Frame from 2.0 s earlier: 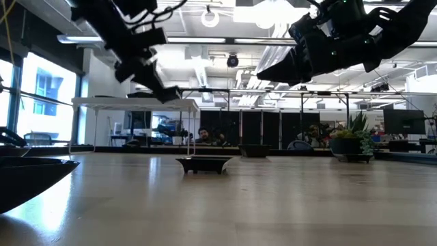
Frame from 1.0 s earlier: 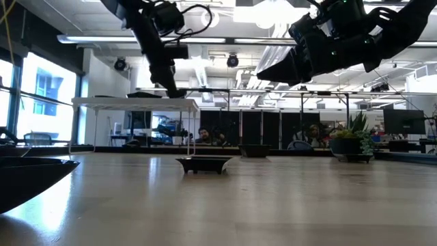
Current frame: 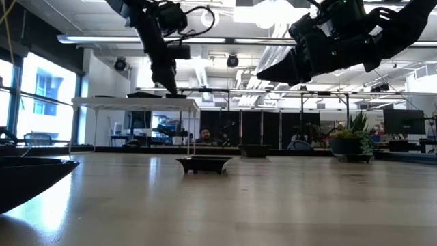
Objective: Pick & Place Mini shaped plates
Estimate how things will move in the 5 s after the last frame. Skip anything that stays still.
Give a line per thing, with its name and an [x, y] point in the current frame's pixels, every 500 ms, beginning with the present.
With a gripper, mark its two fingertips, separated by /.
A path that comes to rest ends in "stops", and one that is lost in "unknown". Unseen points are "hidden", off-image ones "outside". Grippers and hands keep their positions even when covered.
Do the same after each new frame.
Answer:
robot's left gripper: [176, 93]/[176, 95] [180, 89]/[180, 89] [178, 95]/[178, 95] [181, 91]/[181, 91] [181, 96]/[181, 96] [180, 85]/[180, 86] [178, 94]/[178, 95] [177, 94]/[178, 95] [178, 94]/[178, 95] [178, 97]/[178, 97] [176, 94]/[176, 94]

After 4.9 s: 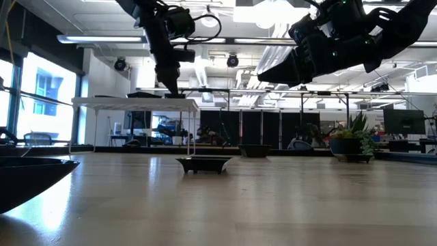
robot's left gripper: [177, 96]/[177, 96] [175, 92]/[175, 92] [176, 93]/[176, 95] [176, 88]/[177, 89] [173, 77]/[174, 77] [175, 81]/[175, 81] [167, 88]/[167, 88] [163, 95]/[163, 95] [165, 88]/[165, 88] [167, 83]/[167, 83] [164, 90]/[164, 90]
robot's right gripper: [258, 78]/[258, 78] [258, 78]/[258, 78] [258, 78]/[258, 78] [259, 79]/[259, 79] [261, 88]/[261, 88] [264, 95]/[264, 96] [271, 108]/[271, 110] [272, 112]/[275, 114] [273, 129]/[280, 132] [266, 147]/[272, 149] [265, 148]/[265, 148]

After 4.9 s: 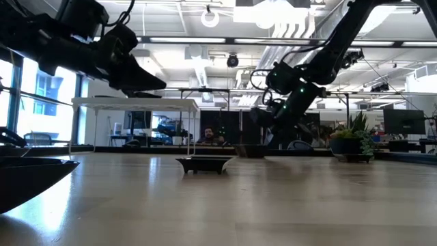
black angular dish: [251, 151] [242, 135] [199, 128] [155, 141] [150, 150] [150, 150] [150, 150] [149, 149] [146, 146] [143, 142] [149, 71]
robot's left gripper: [166, 85]/[166, 85] [162, 91]/[162, 91] [160, 88]/[160, 88] [159, 90]/[159, 90] [159, 89]/[159, 89] [146, 108]/[146, 108] [138, 112]/[138, 112] [138, 132]/[133, 134] [136, 146]/[129, 148] [138, 137]/[138, 137] [142, 67]/[142, 67]
robot's right gripper: [265, 148]/[266, 148] [252, 130]/[252, 130] [219, 127]/[219, 127] [174, 138]/[175, 139] [167, 135]/[171, 138] [212, 108]/[212, 109] [253, 91]/[253, 91] [264, 80]/[264, 80] stops

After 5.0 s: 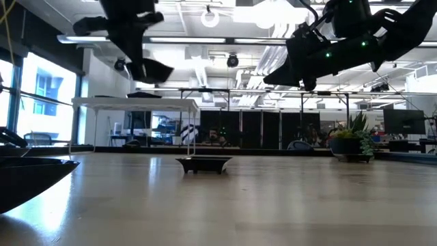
black angular dish: [149, 71] [144, 64] [144, 72] [143, 80] [143, 88] hidden hidden hidden hidden hidden hidden
robot's left gripper: [142, 67]/[142, 67] [138, 62]/[138, 62] [137, 70]/[137, 70] [137, 83]/[137, 83] [136, 83]/[135, 84] [143, 80]/[137, 83] [142, 74]/[141, 75] [140, 65]/[140, 65] [107, 70]/[107, 70] [25, 65]/[20, 61] outside

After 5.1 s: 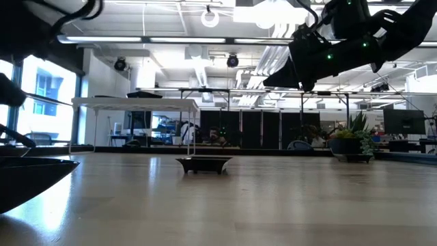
black curved bowl: hidden hidden hidden hidden hidden [72, 104] [138, 130] [134, 143] [123, 148] [113, 149] [104, 150]
robot's left gripper: outside outside outside outside outside [112, 85]/[112, 84] [137, 125]/[137, 125] [130, 138]/[130, 138] [115, 135]/[115, 135] [96, 132]/[99, 131] [110, 108]/[110, 107]

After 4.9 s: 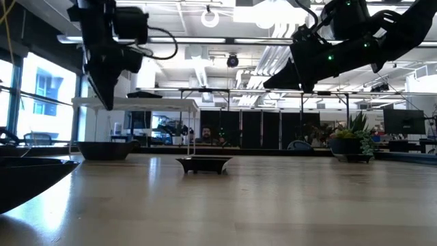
black curved bowl: [104, 150] [104, 150] [104, 150] [106, 150] [116, 146] [125, 142] [139, 88] [142, 61] [144, 66] [146, 80] [145, 86]
robot's left gripper: [110, 110]/[111, 108] [114, 114]/[115, 112] [113, 132]/[114, 131] [107, 142]/[107, 143] [109, 146]/[110, 146] [118, 131]/[118, 131] [129, 77]/[129, 77] [135, 45]/[135, 45] [142, 63]/[142, 63] [141, 77]/[141, 77] [140, 77]/[140, 77]

